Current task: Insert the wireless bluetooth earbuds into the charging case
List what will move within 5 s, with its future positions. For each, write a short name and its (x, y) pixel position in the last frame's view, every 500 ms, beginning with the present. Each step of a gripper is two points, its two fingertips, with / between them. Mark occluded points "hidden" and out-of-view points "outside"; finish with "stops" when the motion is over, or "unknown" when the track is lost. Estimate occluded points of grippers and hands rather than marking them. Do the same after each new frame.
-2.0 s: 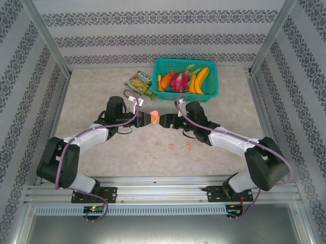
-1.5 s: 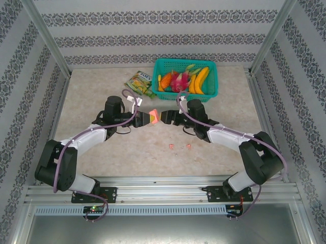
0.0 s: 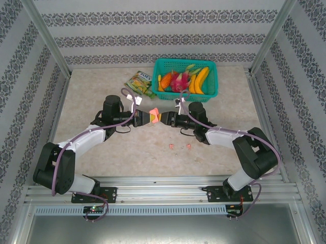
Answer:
pink charging case: (154, 115) (156, 113) (158, 112) (159, 107) (161, 101) (159, 102) (158, 105) (158, 107) (158, 107) (158, 107) (155, 106)
robot's left gripper: (153, 117)/(154, 117) (153, 115)/(154, 115) (149, 114)/(156, 117) (134, 90)/(149, 97) (137, 94)/(150, 103) (147, 107)/(154, 114) (149, 112)/(155, 117) (152, 113)/(156, 117) (154, 112)/(157, 116) (155, 110)/(157, 113) (155, 111)/(157, 113)
robot's right gripper: (158, 117)/(161, 117) (157, 115)/(158, 115) (160, 115)/(160, 115) (167, 109)/(167, 109) (169, 99)/(169, 99) (164, 99)/(164, 99) (162, 104)/(162, 104) stops

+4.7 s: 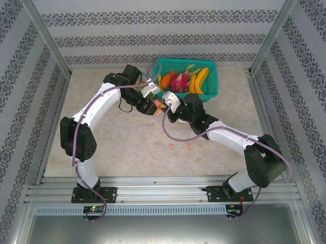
pink charging case: (158, 107) (154, 105) (149, 104) (147, 105) (145, 106) (143, 107) (140, 106) stops
robot's left gripper: (155, 110)/(157, 113) (156, 112)/(157, 113) (148, 109)/(151, 110) (141, 105)/(144, 106) (149, 109)/(151, 112) (143, 110)/(146, 112) (141, 110)/(143, 112) stops
robot's right gripper: (162, 105)/(162, 105) (162, 106)/(163, 105) (180, 97)/(189, 94) (179, 120)/(188, 121) (177, 136)/(185, 137) (173, 141)/(181, 141) (167, 145)/(176, 145) stops

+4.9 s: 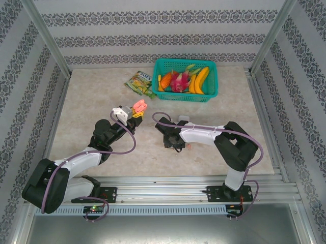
pink charging case: (140, 106) (140, 107) (140, 107) (141, 108) (144, 110) (154, 110) (163, 101) (166, 97) stops
robot's left gripper: (140, 109)/(143, 112) (141, 110)/(143, 112) (141, 110)/(143, 112) (142, 111)/(144, 113) (144, 113)/(147, 116) (154, 113)/(156, 116) (165, 102)/(167, 104) (166, 98)/(169, 101) (168, 98)/(171, 101) stops
robot's right gripper: (170, 144)/(176, 145) (170, 145)/(175, 145) (170, 145)/(175, 145) (173, 143)/(177, 144) (174, 126)/(178, 126) (169, 100)/(172, 100) (163, 95)/(167, 94) (166, 94)/(169, 94) stops

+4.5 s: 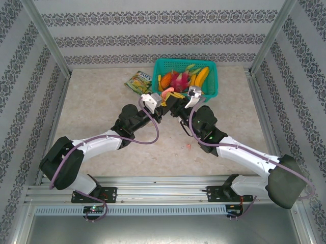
pink charging case: (167, 95) (168, 96) (169, 96) (169, 96) (169, 96) (165, 100) (160, 106) (155, 112) (150, 113) stops
robot's left gripper: (168, 98)/(171, 101) (169, 98)/(172, 101) (169, 99)/(172, 102) (169, 100)/(172, 103) (170, 100)/(172, 103) (168, 102)/(170, 105) (163, 112)/(165, 115) (155, 115)/(157, 118) (150, 116)/(153, 119) stops
robot's right gripper: (168, 94)/(171, 93) (168, 93)/(171, 93) (168, 95)/(171, 95) (167, 95)/(173, 95) (168, 93)/(176, 93) (185, 92)/(193, 93) (195, 121)/(206, 125) (188, 143)/(199, 144) (185, 143)/(194, 144) stops

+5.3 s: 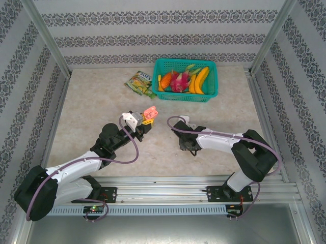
pink charging case: (150, 113) (151, 113) (157, 114) (164, 108) (165, 105) stops
pink earbud: (149, 116) (150, 115) (156, 117) (162, 110) (164, 107) stops
robot's left gripper: (150, 116)/(153, 119) (151, 116)/(154, 118) (157, 117)/(159, 120) (164, 112)/(166, 115) (167, 107)/(168, 110) stops
robot's right gripper: (186, 145)/(191, 145) (189, 143)/(193, 144) (186, 119)/(191, 119) (173, 96)/(177, 95) (169, 94)/(173, 92) (171, 94)/(175, 93) (167, 96)/(171, 94) (167, 96)/(171, 94) (168, 98)/(172, 97) (168, 100)/(172, 98) (167, 103)/(172, 100)

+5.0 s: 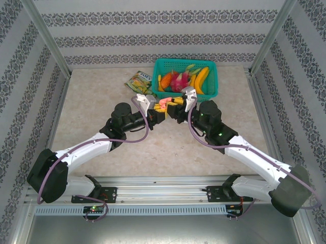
pink charging case: (166, 104) (166, 104) (166, 104) (167, 116) (167, 117) (168, 117) (169, 118) (166, 119) hidden (166, 119) (166, 119)
pink earbud: (164, 106) (164, 106) (165, 106) (165, 118) (165, 119) hidden hidden hidden hidden hidden hidden
pink earbud: hidden hidden (170, 105) (171, 117) (171, 118) hidden hidden hidden hidden hidden hidden
robot's left gripper: (166, 108)/(168, 110) (167, 108)/(169, 110) (167, 107)/(169, 110) (167, 118)/(168, 121) (167, 119)/(168, 122) (167, 119)/(169, 121) (168, 120)/(170, 121) (165, 123)/(167, 123) (164, 120)/(167, 120) (153, 120)/(168, 118) (130, 100)/(147, 101)
robot's right gripper: (167, 103)/(172, 100) (167, 102)/(175, 98) (172, 94)/(182, 90) (173, 85)/(182, 85) (165, 102)/(170, 102) (173, 112)/(178, 112) (188, 124)/(195, 126) (191, 130)/(198, 131) (192, 129)/(198, 131) (192, 129)/(199, 131) (205, 116)/(222, 123)

